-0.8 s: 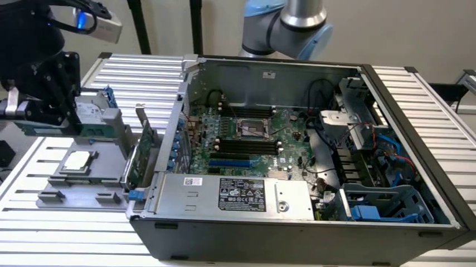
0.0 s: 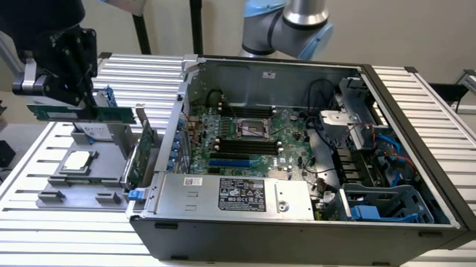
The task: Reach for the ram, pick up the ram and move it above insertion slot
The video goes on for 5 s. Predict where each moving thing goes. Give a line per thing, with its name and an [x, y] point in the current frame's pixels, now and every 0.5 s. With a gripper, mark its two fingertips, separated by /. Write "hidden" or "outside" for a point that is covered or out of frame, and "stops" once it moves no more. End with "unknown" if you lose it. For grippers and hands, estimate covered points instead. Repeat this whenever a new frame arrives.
green RAM stick: [83, 115] [97, 110] [115, 108] [133, 106] [151, 105] [170, 104] [187, 103] [203, 102] [215, 101] [225, 101] [234, 100]
gripper: [101, 113]/[100, 115] [116, 107]/[115, 109] [134, 106]/[133, 108] [152, 105]/[151, 106] [170, 103]/[169, 105] [187, 102]/[187, 104] [204, 102]/[204, 104] [219, 102]/[219, 104] [230, 101]/[230, 103] [239, 100]/[240, 102] [247, 99]/[247, 101]

